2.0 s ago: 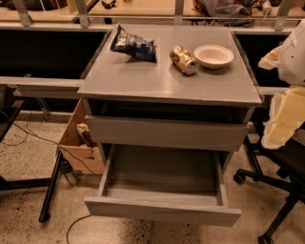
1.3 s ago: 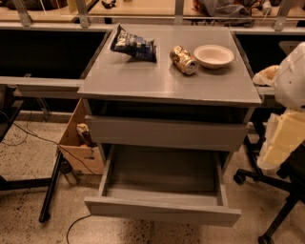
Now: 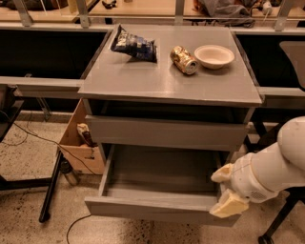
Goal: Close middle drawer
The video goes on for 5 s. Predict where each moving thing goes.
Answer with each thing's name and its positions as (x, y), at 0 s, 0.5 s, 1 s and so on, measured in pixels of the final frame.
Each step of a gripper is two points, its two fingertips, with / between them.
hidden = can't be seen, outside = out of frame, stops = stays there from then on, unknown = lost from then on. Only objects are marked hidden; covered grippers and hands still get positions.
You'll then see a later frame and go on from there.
gray wooden drawer: (163, 183) (163, 183) (163, 183) (163, 183) (163, 183) (163, 183) (163, 181) (163, 178) (163, 174) (164, 171) (164, 168)
robot gripper: (212, 212)/(213, 178) (202, 217)/(204, 198) (193, 223)/(195, 218) (188, 224)/(190, 219) (183, 225)/(185, 221) (179, 225)/(181, 222) (177, 221)/(179, 218) (177, 214)/(179, 211) (178, 207)/(180, 204) (174, 200)/(175, 197) (173, 196)/(174, 193)

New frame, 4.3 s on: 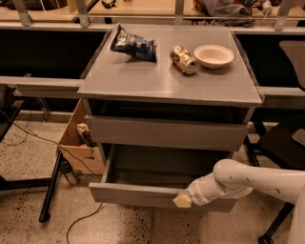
gray wooden drawer: (163, 172) (164, 169) (164, 166) (164, 164) stops
robot gripper: (174, 202)/(176, 199) (173, 197)/(175, 194) (173, 193)/(173, 189) (172, 188)/(172, 185) (170, 184)/(170, 181) (168, 180)/(168, 176) (171, 178)/(171, 175) (175, 181)/(175, 177) (176, 188)/(176, 185) (177, 194)/(177, 190) (174, 193)/(175, 190)

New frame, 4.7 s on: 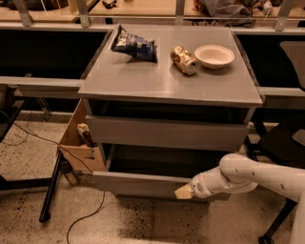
gray wooden drawer: (164, 163) (164, 161) (164, 160) (164, 159) (164, 157) (165, 154) (165, 153) (165, 150) stops
robot gripper: (175, 194)/(176, 191) (174, 193)/(174, 190) (173, 192)/(173, 188) (172, 188)/(172, 185) (172, 182)/(172, 178) (167, 177)/(167, 173) (165, 175)/(166, 172) (172, 167)/(173, 163) (177, 163)/(179, 159) (182, 170)/(184, 167) (188, 182)/(189, 178)

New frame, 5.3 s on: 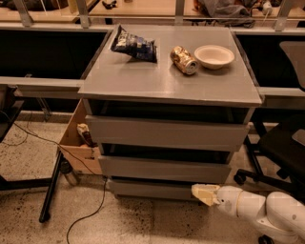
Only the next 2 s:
robot gripper: (192, 191)/(193, 186) (195, 195)/(196, 191) (197, 200)/(199, 195) (195, 201)/(201, 193) (193, 203)/(204, 192)

